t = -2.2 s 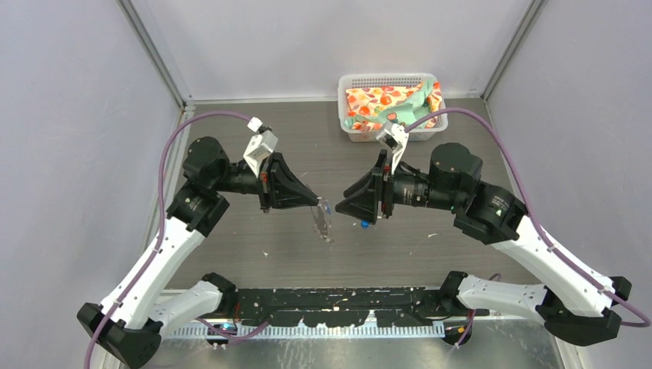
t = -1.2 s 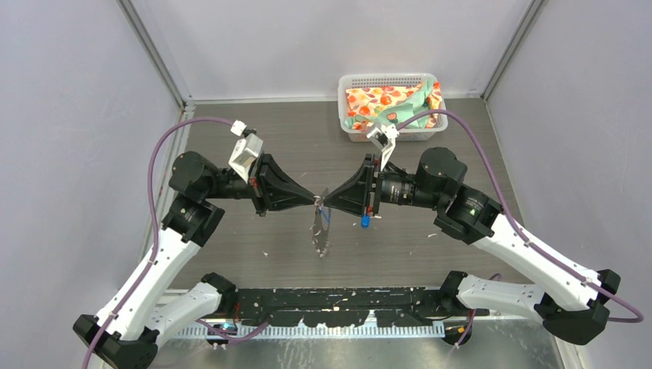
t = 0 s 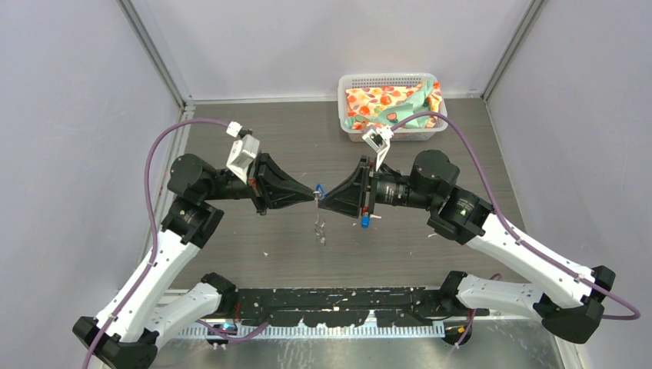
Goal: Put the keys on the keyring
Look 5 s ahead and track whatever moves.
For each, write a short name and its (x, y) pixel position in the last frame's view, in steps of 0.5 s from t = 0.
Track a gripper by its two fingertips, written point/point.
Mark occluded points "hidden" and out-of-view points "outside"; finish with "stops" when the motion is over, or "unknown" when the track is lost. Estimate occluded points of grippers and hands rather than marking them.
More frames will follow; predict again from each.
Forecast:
metal plate with keyrings: (320, 215) (309, 219) (309, 225) (312, 231) (311, 224) (313, 224) (316, 226) (318, 229) (321, 234) (321, 234) (324, 225)
blue-capped key: (320, 191) (321, 197) (321, 203) (322, 209) (321, 212) (323, 216) (325, 220) (327, 224) (325, 226) (325, 227) (327, 216)
robot's left gripper: (314, 193)/(314, 194) (314, 193)/(314, 193) (314, 193)/(314, 194) (313, 198)/(313, 199) (313, 199)/(313, 200) (314, 197)/(314, 199) (320, 196)/(316, 210) (320, 205)/(315, 219) (320, 207)/(317, 215) (319, 214)/(318, 215) (322, 204)/(322, 204)
robot's right gripper: (319, 203)/(321, 199) (323, 203)/(323, 203) (328, 211)/(331, 206) (327, 200)/(331, 187) (316, 201)/(317, 196) (317, 199)/(317, 199) (320, 203)/(320, 203) (323, 210)/(323, 210) (320, 211)/(320, 211) (319, 214)/(319, 214) (328, 209)/(334, 199)

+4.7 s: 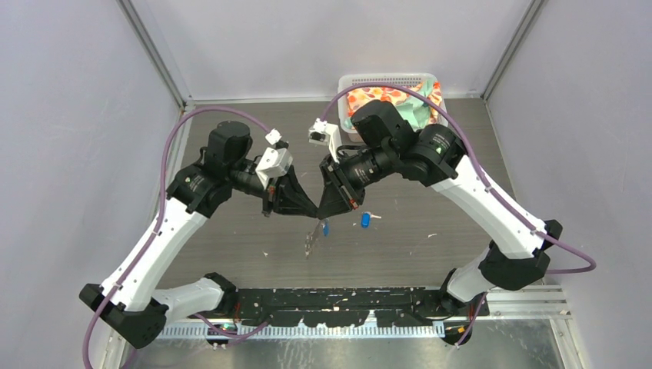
metal plate with keyrings: (315, 231) (330, 220) (329, 214) (327, 204) (325, 199) stops
blue-capped key: (325, 227) (329, 209) (332, 196) (332, 187) (332, 186) (332, 181) (332, 177) (331, 178) (329, 180) (330, 178) (331, 175)
robot's left gripper: (319, 214)/(319, 215) (324, 199)/(324, 200) (321, 185)/(321, 185) (322, 178)/(322, 179) (320, 175)/(320, 176) (321, 168)/(321, 169) stops
robot's right gripper: (319, 215)/(320, 213) (343, 203)/(350, 192) (331, 210)/(341, 196) (332, 197)/(337, 189) (336, 197)/(345, 186) (332, 190)/(338, 177) (330, 184)/(334, 178) stops

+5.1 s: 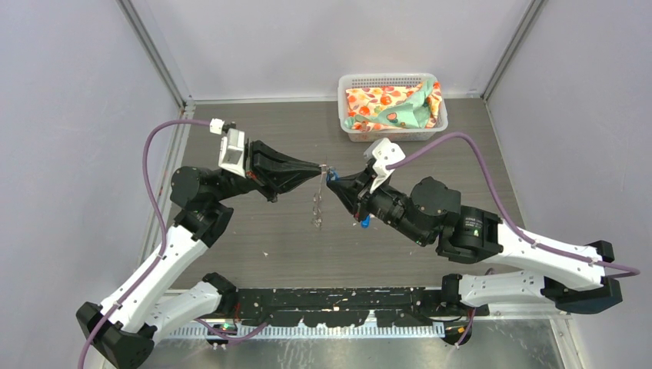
metal plate with keyrings: (320, 198) (325, 195) (322, 198) (321, 202) (319, 206) (320, 209) (322, 212) (322, 217) (321, 223) (321, 229) (324, 230)
blue-capped key: (331, 174) (332, 178) (327, 183) (327, 191) (327, 199) (325, 202) (323, 204) (323, 209) (324, 215) (326, 221) (324, 223)
robot's left gripper: (320, 167)/(320, 167) (319, 165)/(319, 166) (319, 165)/(319, 166) (319, 172)/(319, 173) (319, 182)/(319, 183) (317, 183)/(317, 183) (318, 183)/(318, 184) (323, 192)/(319, 205) (317, 205)/(312, 215) (319, 203)/(316, 213) (318, 209)/(316, 213)
robot's right gripper: (329, 181)/(330, 180) (329, 186)/(329, 186) (323, 199)/(329, 193) (343, 196)/(357, 175) (322, 187)/(329, 172) (323, 190)/(325, 186) (321, 188)/(321, 188) (318, 196)/(318, 196) (326, 205)/(326, 205) (321, 206)/(321, 206) (319, 209)/(319, 209)

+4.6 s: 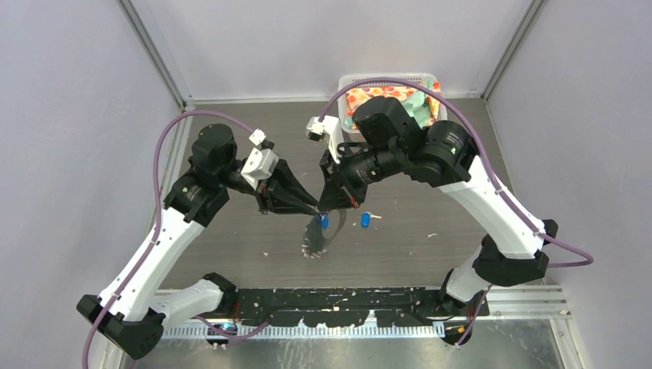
metal plate with keyrings: (323, 230) (324, 229) (326, 227) (331, 213) (324, 194) (320, 188) (319, 184) stops
blue-capped key: (325, 220) (324, 223) (324, 224) (330, 204) (330, 181) (327, 171) (324, 165) (321, 161) stops
robot's left gripper: (318, 206)/(316, 212) (318, 209)/(316, 214) (318, 212)/(318, 213) (323, 193)/(323, 194) (321, 163)/(321, 164) (315, 155)/(315, 156) (314, 151)/(314, 152) stops
robot's right gripper: (320, 206)/(320, 206) (319, 210)/(319, 210) (317, 214)/(318, 213) (339, 205)/(347, 190) (326, 194)/(335, 181) (325, 184)/(336, 170) (324, 169)/(334, 158) (313, 174)/(324, 162) (323, 162)/(331, 155) (321, 162)/(326, 158) (325, 161)/(325, 161)

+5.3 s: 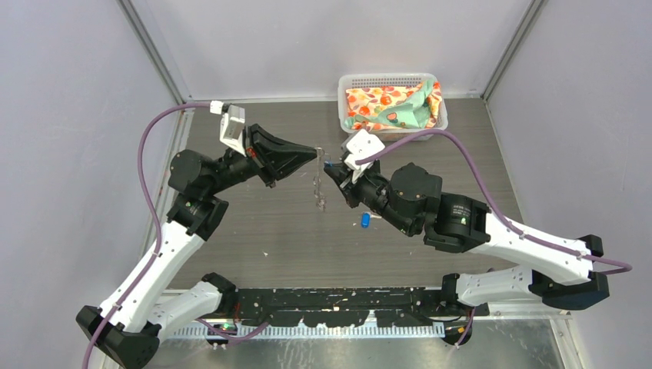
metal plate with keyrings: (320, 179) (320, 183) (318, 189) (320, 192) (321, 194) (321, 196) (323, 206) (320, 221) (317, 228) stops
blue-capped key: (327, 162) (325, 167) (326, 171) (324, 179) (322, 184) (323, 184) (321, 198) (322, 214) (322, 222) stops
robot's left gripper: (314, 149)/(314, 150) (314, 152)/(314, 152) (315, 158)/(315, 158) (313, 162)/(313, 162) (313, 164)/(313, 164) (314, 164)/(314, 164) (316, 169)/(316, 182) (318, 201)/(314, 213) (315, 206)/(312, 215) (316, 208)/(314, 212) (316, 209)/(316, 210)
robot's right gripper: (327, 166)/(327, 166) (325, 174)/(325, 174) (325, 181)/(325, 180) (330, 182)/(343, 166) (321, 172)/(330, 157) (318, 167)/(320, 163) (320, 173)/(320, 173) (315, 202)/(315, 202) (321, 209)/(321, 209) (317, 211)/(317, 211) (314, 215)/(316, 208)

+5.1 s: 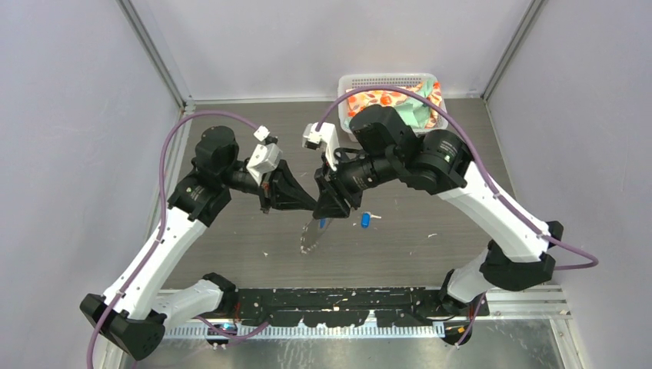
metal plate with keyrings: (317, 227) (329, 197) (326, 175) (320, 180) (318, 181) (320, 178) (319, 181) (319, 180) (320, 180) (313, 182) (315, 183)
blue-capped key: (322, 221) (333, 186) (329, 167) (325, 162) (323, 159) (326, 165) stops
robot's left gripper: (317, 206)/(317, 207) (323, 174)/(323, 174) (319, 154)/(319, 154) (314, 153)/(315, 153) stops
robot's right gripper: (315, 214)/(318, 203) (348, 190)/(364, 167) (324, 179)/(339, 164) (326, 169)/(337, 157) (321, 166)/(325, 162) (327, 171)/(327, 171) (320, 181)/(329, 170) (319, 176)/(327, 167) (325, 169)/(334, 161) (322, 166)/(326, 162) (326, 169)/(326, 169)

